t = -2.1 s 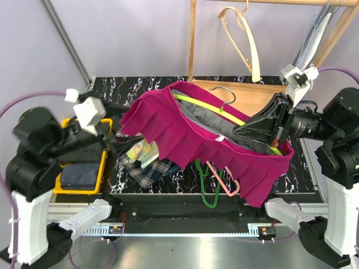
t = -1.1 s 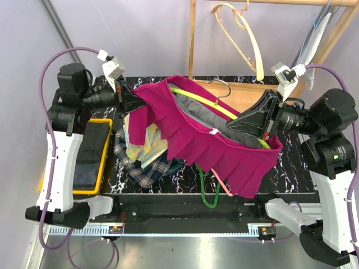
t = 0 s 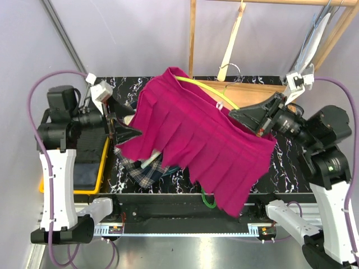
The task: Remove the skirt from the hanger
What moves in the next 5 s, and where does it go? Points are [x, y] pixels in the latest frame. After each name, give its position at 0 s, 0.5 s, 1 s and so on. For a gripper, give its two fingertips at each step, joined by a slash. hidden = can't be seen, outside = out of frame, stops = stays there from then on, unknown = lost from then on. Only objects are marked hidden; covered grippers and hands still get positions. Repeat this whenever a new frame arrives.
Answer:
magenta pleated skirt: [197, 138] [193, 132] [197, 133] [195, 137] [195, 136] [195, 137] [194, 136] [193, 137] [183, 140] [173, 142] [163, 137]
lime green hanger: [219, 103] [211, 101] [210, 100] [207, 104] [207, 104] [206, 105] [206, 106] [205, 106] [191, 112] [172, 108] [163, 104]
robot's left gripper: [136, 112]/[142, 131] [126, 70]/[139, 88] [148, 68]/[156, 85] [150, 66]/[154, 85] [148, 69]/[153, 87] [156, 67]/[153, 80] [156, 76]/[154, 82] [157, 80]/[157, 81] [166, 88]/[166, 89] [169, 95]/[169, 96] [160, 86]/[160, 88]
robot's right gripper: [230, 111]/[231, 110] [225, 109]/[225, 108] [224, 108]/[225, 108] [221, 111]/[222, 111] [221, 111]/[222, 111] [221, 113]/[221, 113] [221, 113]/[221, 112] [219, 112]/[219, 112] [203, 117]/[203, 117] [178, 114]/[179, 114] [163, 106]/[163, 105]

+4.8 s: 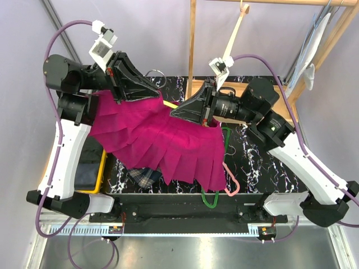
magenta pleated skirt: [162, 137] [166, 135] [158, 115] [143, 92] [119, 78] [116, 77] [117, 76] [136, 85] [163, 123] [152, 136] [146, 124]
lime green hanger: [164, 106] [160, 99] [154, 80] [138, 58] [118, 51] [113, 52] [119, 49] [159, 69] [212, 134] [187, 132] [178, 115]
robot's left gripper: [162, 92]/[162, 93] [163, 74]/[163, 90] [151, 63]/[149, 87] [127, 109]/[137, 145] [147, 109]/[163, 129] [155, 110]/[158, 112] [154, 119]/[155, 119] [146, 123]/[146, 124] [138, 108]/[141, 111] [129, 95]/[149, 109] [104, 79]/[128, 91]
robot's right gripper: [168, 111]/[169, 110] [160, 97]/[161, 96] [164, 88]/[165, 88] [140, 47]/[142, 47] [120, 48]/[122, 47] [117, 55]/[118, 54] [122, 47]/[124, 46] [152, 59]/[154, 58] [227, 131]/[228, 130] [181, 131]/[182, 130] [173, 95]/[174, 94]

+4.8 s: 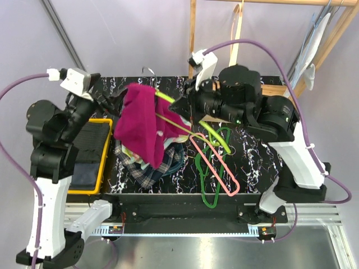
magenta pleated skirt: [146, 123] [145, 125] [145, 126] [145, 126] [141, 126] [145, 131] [151, 135] [148, 135] stops
lime green hanger: [178, 115] [177, 115] [177, 116] [179, 117] [204, 119] [228, 143] [233, 164] [229, 167] [231, 173] [235, 175] [235, 175]
pastel floral garment: [155, 136] [156, 135] [157, 135] [157, 135] [159, 134] [165, 132] [169, 130] stops
robot's left gripper: [102, 74]/[128, 87] [113, 73]/[123, 78] [123, 87]/[123, 88] [124, 90]/[124, 90] [100, 83]/[100, 83] [128, 88]/[128, 88] [136, 95]/[136, 95] [132, 87]/[130, 88] [116, 36]/[120, 72] outside [89, 37]/[122, 56]
robot's right gripper: [171, 106]/[173, 105] [170, 102]/[172, 101] [169, 108]/[170, 107] [171, 109]/[172, 108] [205, 110]/[206, 109] [219, 148]/[221, 148] [238, 148]/[239, 149] [225, 144]/[238, 150] [237, 107]/[257, 116] [297, 37]/[328, 56] [305, 25]/[330, 43]

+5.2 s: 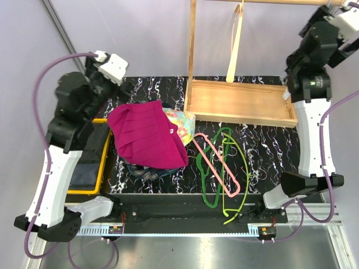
white cloth: [307, 58] [307, 58] [304, 55] [300, 53] [294, 67] [259, 80] [196, 124] [194, 119] [192, 117] [189, 115] [176, 113]
grey hanger: hidden [311, 44] [310, 42] [310, 40] [309, 50] [273, 67] [216, 95] [209, 93] [205, 91] [204, 89] [206, 94]
wooden hanger: [236, 40] [235, 40] [234, 40] [235, 40] [235, 40] [234, 40] [226, 30] [233, 36] [241, 37] [244, 36] [237, 38]
blue wire hanger: hidden [306, 45] [302, 42] [300, 41] [301, 42] [284, 37] [289, 43] [288, 42] [293, 41] [290, 39] [291, 40]
robot's left gripper: [107, 62]/[132, 79] [110, 86]/[134, 99] [113, 95]/[136, 108] [112, 97]/[134, 111] [111, 98]/[134, 112] [110, 97]/[133, 111] [112, 93]/[135, 109] [124, 88]/[144, 102] [142, 87]/[148, 99] [156, 102]/[155, 113] [147, 103]/[147, 103]
robot's right gripper: [324, 25]/[347, 45] [318, 37]/[334, 55] [316, 43]/[316, 44] [317, 34]/[317, 34] [312, 54]/[312, 54] [291, 81]/[291, 81] [240, 117]/[240, 117] [240, 114]/[240, 114] [241, 115]/[241, 115] [241, 112]/[241, 112] [239, 109]/[239, 109]

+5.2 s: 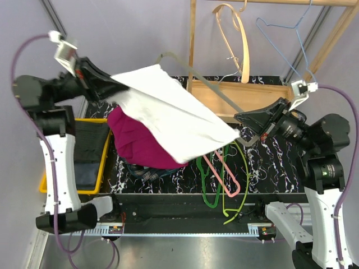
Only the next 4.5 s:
white cloth: [171, 112] [154, 107] [95, 105] [142, 102] [142, 130] [143, 138] [145, 149] [143, 153] [140, 148] [140, 148]
grey hanger: [207, 96] [208, 112] [226, 122] [229, 145] [222, 157] [221, 163] stops
wooden hanger: [234, 39] [238, 39] [233, 40] [227, 36] [232, 35] [229, 35] [227, 36] [232, 38] [232, 39] [229, 40]
blue wire hanger: [292, 41] [295, 43] [281, 40] [287, 42] [287, 41] [293, 43] stops
robot's left gripper: [129, 85]/[129, 86] [108, 71]/[109, 72] [94, 45]/[94, 45] [109, 63]/[109, 64] [136, 103]/[136, 103] [154, 127]/[154, 127] [146, 131]/[156, 148] [145, 140]/[155, 158] [127, 94]/[146, 113] [92, 111]/[119, 118]
robot's right gripper: [236, 114]/[237, 113] [234, 127]/[234, 127] [240, 133]/[240, 133] [240, 149]/[240, 149] [233, 152]/[250, 161] [244, 126]/[261, 136] [247, 115]/[262, 124] [250, 111]/[266, 119] [245, 120]/[262, 127] [241, 117]/[258, 122]

